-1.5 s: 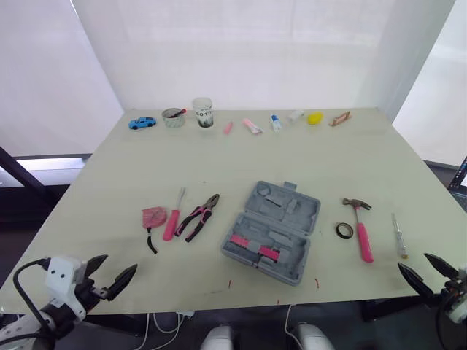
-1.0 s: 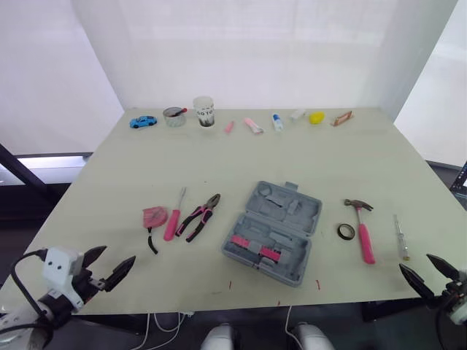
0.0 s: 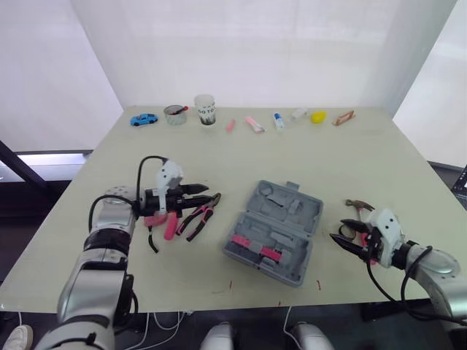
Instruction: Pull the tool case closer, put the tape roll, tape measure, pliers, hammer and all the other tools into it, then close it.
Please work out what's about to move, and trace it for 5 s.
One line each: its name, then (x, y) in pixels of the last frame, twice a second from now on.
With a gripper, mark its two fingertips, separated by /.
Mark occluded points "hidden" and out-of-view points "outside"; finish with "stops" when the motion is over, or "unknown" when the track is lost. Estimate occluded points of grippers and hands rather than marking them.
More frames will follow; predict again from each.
grey tool case: (272, 233) (272, 233) (272, 233) (272, 233) (272, 233) (272, 235) (272, 238) (273, 242) (273, 246) (275, 254) (274, 260)
left gripper: (209, 187)/(214, 198) (220, 197)/(224, 204) (231, 206)/(233, 210) (238, 209)/(239, 212) (240, 210)/(241, 213) (241, 214)/(241, 216) (241, 220)/(241, 222) (241, 227)/(240, 229) (239, 235)/(238, 238) (239, 244)/(238, 247) (238, 249)/(237, 252)
right gripper: (340, 220)/(329, 234) (328, 227)/(322, 236) (317, 234)/(315, 238) (312, 236)/(311, 239) (309, 236)/(309, 239) (308, 236)/(308, 239) (307, 236)/(308, 239) (307, 237)/(308, 240) (307, 240)/(309, 243) (308, 245)/(309, 248) (307, 251)/(309, 253)

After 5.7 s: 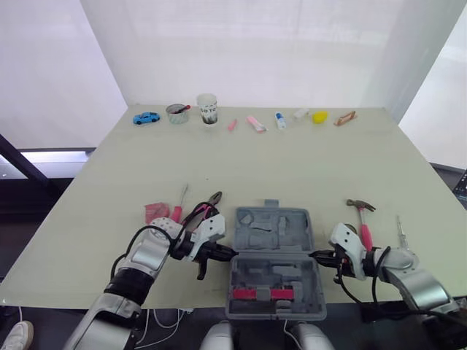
left gripper: (239, 253)/(237, 255) (240, 254)/(238, 257) (239, 259)/(238, 262) (238, 262)/(237, 265) (238, 262)/(237, 265) (238, 261)/(237, 264) (239, 259)/(238, 262) (240, 259)/(239, 261) (234, 259)/(234, 262) (222, 249)/(223, 253) (180, 238)/(190, 246)
right gripper: (309, 254)/(309, 256) (310, 255)/(312, 257) (310, 259)/(312, 261) (310, 262)/(311, 264) (310, 261)/(311, 264) (310, 261)/(311, 264) (311, 261)/(313, 264) (316, 263)/(318, 265) (319, 261)/(319, 264) (337, 247)/(332, 252) (384, 236)/(366, 247)

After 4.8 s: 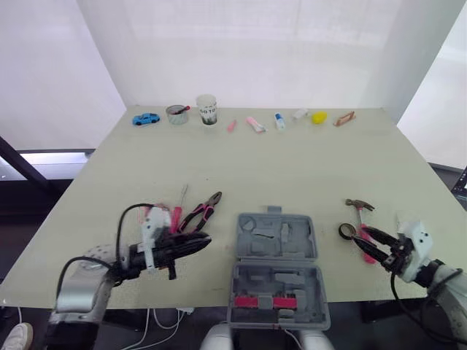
black tape roll: (346, 231) (346, 231) (346, 231) (347, 232) (348, 232) (349, 233) (338, 226) (280, 210) (244, 222) (242, 225) (242, 225)
left gripper: (209, 235)/(212, 239) (136, 243)/(157, 256) (136, 239)/(153, 258) (178, 227)/(187, 255) (220, 215)/(220, 253) (241, 209)/(237, 250) (233, 208)/(231, 248) (204, 206)/(211, 240) (180, 206)/(195, 236) (174, 211)/(190, 239) (175, 211)/(191, 238)
right gripper: (362, 227)/(351, 236) (418, 251)/(390, 262) (424, 246)/(397, 263) (395, 242)/(378, 261) (366, 238)/(359, 259) (348, 233)/(349, 250) (336, 224)/(338, 232) (278, 209)/(280, 216) (241, 219)/(243, 227) stops

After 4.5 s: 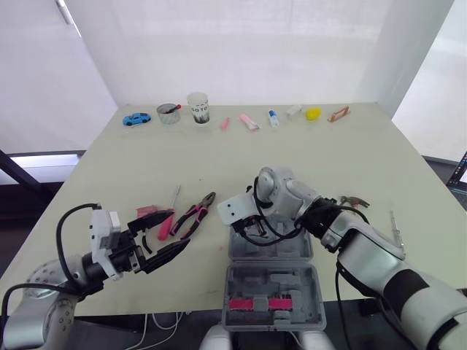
left gripper: (174, 211)/(190, 239) (175, 211)/(191, 238) (175, 210)/(191, 237) (177, 212)/(193, 238) (177, 212)/(193, 238) (175, 212)/(191, 237) (174, 211)/(189, 237) (164, 213)/(181, 237) (148, 217)/(168, 236) (132, 222)/(156, 236) (122, 226)/(148, 235)
right gripper: (239, 222)/(242, 230) (239, 222)/(242, 230) (239, 222)/(242, 230) (239, 220)/(244, 238) (239, 195)/(239, 210) (240, 200)/(238, 215) (243, 209)/(240, 222) (268, 214)/(264, 225) (308, 213)/(301, 222) (347, 212)/(338, 220) (362, 215)/(350, 227)

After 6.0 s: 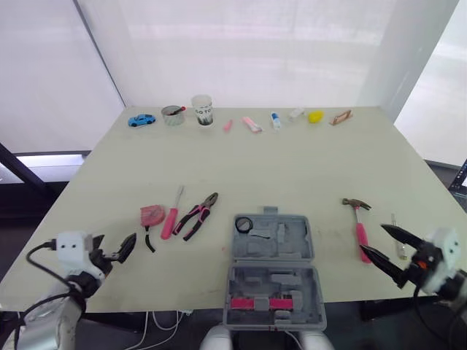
pink tape measure: (153, 214) (153, 214) (153, 222) (153, 235) (153, 247) (155, 256) (157, 263) (158, 269) stops
left gripper: (104, 235)/(136, 233) (123, 232)/(152, 231) (135, 237)/(159, 237) (145, 248)/(160, 249) (154, 259)/(162, 261) (157, 266)/(164, 274) (157, 270)/(168, 287) (155, 268)/(169, 294) (150, 255)/(164, 282) (156, 256)/(168, 283) (160, 257)/(170, 282)
right gripper: (380, 225)/(359, 245) (335, 209)/(325, 241) (313, 203)/(308, 240) (307, 203)/(303, 240) (301, 203)/(297, 241) (298, 206)/(296, 245) (296, 210)/(297, 250) (295, 213)/(297, 254) (292, 212)/(294, 253) stops

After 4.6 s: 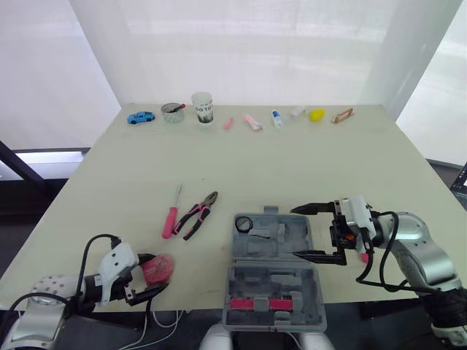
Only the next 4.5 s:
pink tape measure: (158, 269) (161, 269) (182, 250) (227, 215) (253, 210) (262, 208) (274, 211) (316, 228) (337, 251) (338, 263)
left gripper: (157, 256)/(169, 283) (161, 257)/(171, 281) (184, 234)/(186, 265) (231, 200)/(228, 230) (258, 196)/(253, 226) (267, 195)/(263, 224) (262, 187)/(258, 219) (247, 190)/(242, 227) (241, 202)/(232, 243) (241, 208)/(231, 251)
right gripper: (290, 211)/(292, 253) (289, 211)/(291, 253) (292, 211)/(287, 245) (286, 217)/(274, 239) (268, 210)/(260, 218) (264, 208)/(262, 210) (279, 210)/(277, 212) (321, 226)/(318, 228) (342, 250)/(339, 251) (347, 259)/(344, 258)

